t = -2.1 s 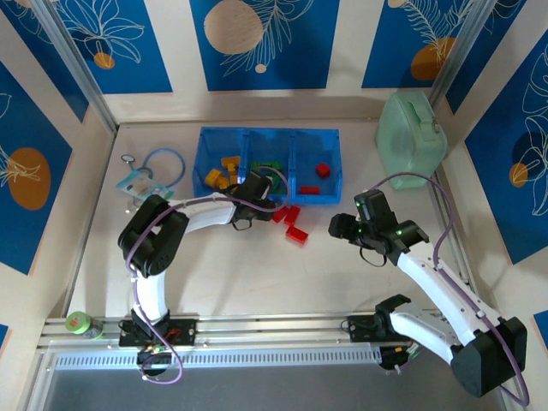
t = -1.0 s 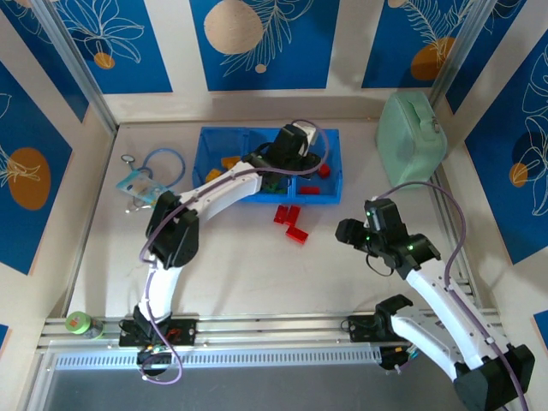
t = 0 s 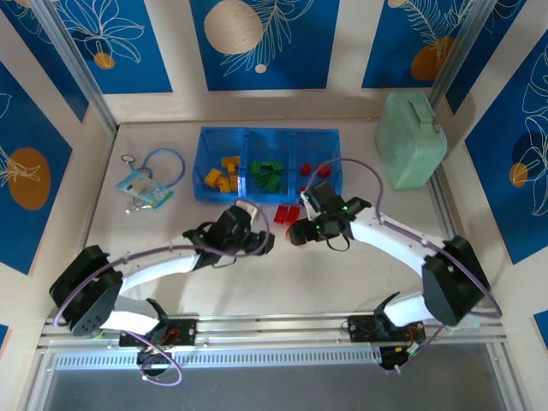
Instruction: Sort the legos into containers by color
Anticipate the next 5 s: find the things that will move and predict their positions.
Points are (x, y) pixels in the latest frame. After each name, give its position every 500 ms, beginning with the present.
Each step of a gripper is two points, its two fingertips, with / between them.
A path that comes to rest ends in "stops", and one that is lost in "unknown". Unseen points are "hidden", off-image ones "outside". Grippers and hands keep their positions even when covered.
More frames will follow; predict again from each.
long red lego brick: (296, 235) (296, 236) (286, 235) (300, 199) hidden hidden (309, 177) stops
robot's left gripper: (251, 232)/(271, 238) (231, 261)/(250, 265) (227, 267)/(246, 271) (227, 268)/(246, 274) (224, 266)/(244, 273) (237, 251)/(259, 258) (258, 221)/(276, 223) (268, 212)/(283, 214) (270, 212)/(283, 214) (259, 231)/(272, 232) (261, 225)/(282, 230)
robot's right gripper: (297, 236)/(318, 230) (290, 237)/(307, 228) (284, 241)/(290, 237) (300, 176)/(307, 175) (307, 177)/(323, 175) (307, 189)/(326, 187) (320, 227)/(339, 227) (326, 229)/(343, 230) (326, 229)/(343, 231) (325, 231)/(341, 232) (320, 237)/(336, 238)

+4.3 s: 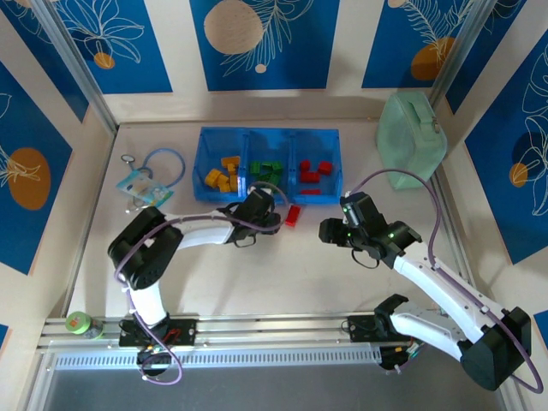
robot's left gripper: (263, 221)/(275, 222) (262, 223)/(280, 227) (260, 229)/(278, 235) (265, 232)/(272, 234) (295, 187)/(303, 190) (309, 169)/(316, 172) (294, 171)/(315, 181) (256, 205)/(278, 213) (225, 242)/(248, 248) (222, 246)/(245, 251) (221, 247)/(244, 251)
robot's right gripper: (325, 230)/(342, 231) (319, 234)/(335, 235) (324, 239)/(341, 240) (330, 241)/(346, 244) (333, 254)/(349, 259) (330, 258)/(346, 262) (329, 258)/(346, 263) (319, 243)/(337, 248) (294, 219)/(312, 223) (289, 214)/(306, 216) (291, 220)/(300, 221)

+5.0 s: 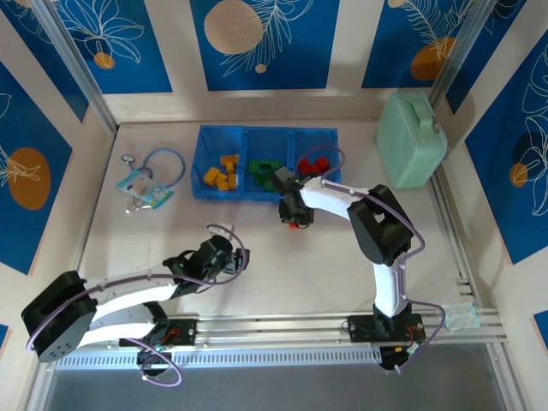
long red lego brick: (295, 218) (305, 226) (315, 198) (318, 181) stops
robot's left gripper: (221, 247)/(244, 251) (223, 248)/(246, 253) (225, 248)/(248, 253) (221, 242)/(244, 248) (217, 240)/(241, 247) (200, 231)/(228, 238) (166, 218)/(203, 222) (149, 220)/(185, 222) (144, 228)/(177, 228) (134, 231)/(167, 226) (125, 231)/(158, 221)
robot's right gripper: (291, 220)/(300, 221) (304, 227)/(312, 228) (313, 193)/(322, 194) (319, 176)/(328, 177) (309, 169)/(331, 169) (310, 166)/(333, 166) (324, 194)/(354, 187) (362, 213)/(394, 218) (365, 220)/(397, 225) (373, 219)/(405, 228) (386, 212)/(415, 226)

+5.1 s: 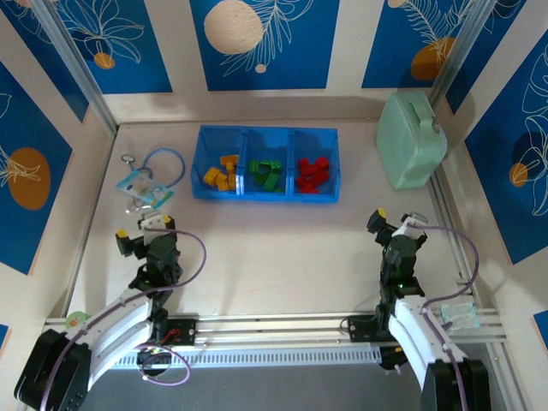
robot's left gripper: (123, 230)/(155, 219) (124, 225)/(155, 213) (131, 218)/(162, 207) (147, 206)/(179, 201) (159, 201)/(191, 202) (156, 190)/(187, 190) (157, 197)/(187, 197) (160, 194)/(190, 195) stops
robot's right gripper: (385, 212)/(413, 226) (379, 208)/(408, 221) (383, 201)/(410, 214) (363, 198)/(393, 205) (345, 198)/(375, 196) (349, 187)/(378, 187) (353, 190)/(381, 191) stops

